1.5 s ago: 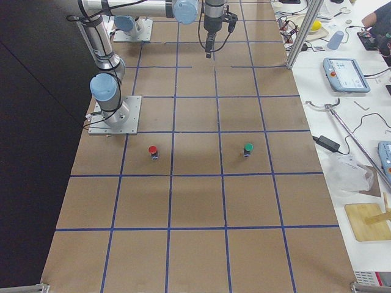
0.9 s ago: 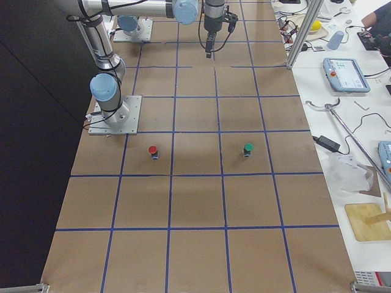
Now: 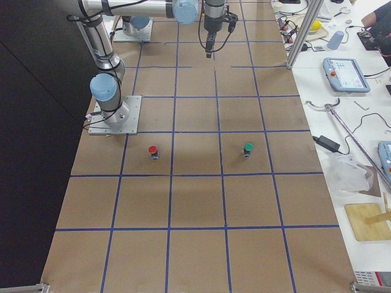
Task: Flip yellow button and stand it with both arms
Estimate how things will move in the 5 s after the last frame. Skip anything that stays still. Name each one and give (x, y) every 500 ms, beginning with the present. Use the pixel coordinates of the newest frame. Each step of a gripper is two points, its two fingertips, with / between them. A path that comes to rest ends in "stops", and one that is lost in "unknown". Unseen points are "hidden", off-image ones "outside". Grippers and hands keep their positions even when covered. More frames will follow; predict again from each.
right gripper: (208, 58)/(208, 56) (208, 59)/(208, 56) (208, 59)/(208, 57) (210, 60)/(210, 58) (212, 62)/(211, 59) (215, 53)/(214, 50) (218, 37)/(217, 33) (221, 21)/(220, 16) (217, 13)/(216, 9) (210, 10)/(209, 5) (205, 7)/(204, 2)

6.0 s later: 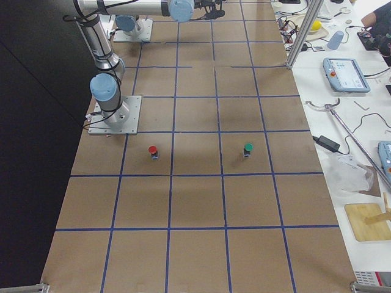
yellow push button: hidden hidden hidden hidden hidden (223, 70) (220, 107) (217, 145) (211, 146) (205, 147) (199, 148)
right gripper: (202, 4)/(202, 1) (202, 4)/(202, 1) (202, 4)/(202, 1) (205, 7)/(204, 4) (214, 36)/(215, 33) (220, 72)/(223, 69) (217, 109)/(222, 107) (215, 145)/(220, 145) (208, 146)/(215, 148) (202, 147)/(209, 151) (196, 148)/(205, 154)

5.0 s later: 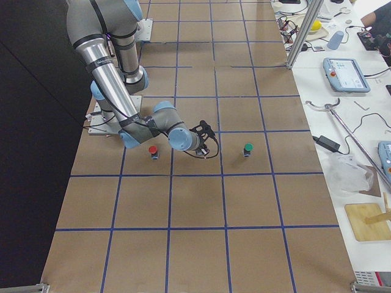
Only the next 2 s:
right gripper: (195, 148)/(205, 154) (196, 150)/(208, 158) (201, 133)/(210, 139) (210, 101)/(212, 100) (206, 71)/(207, 69)

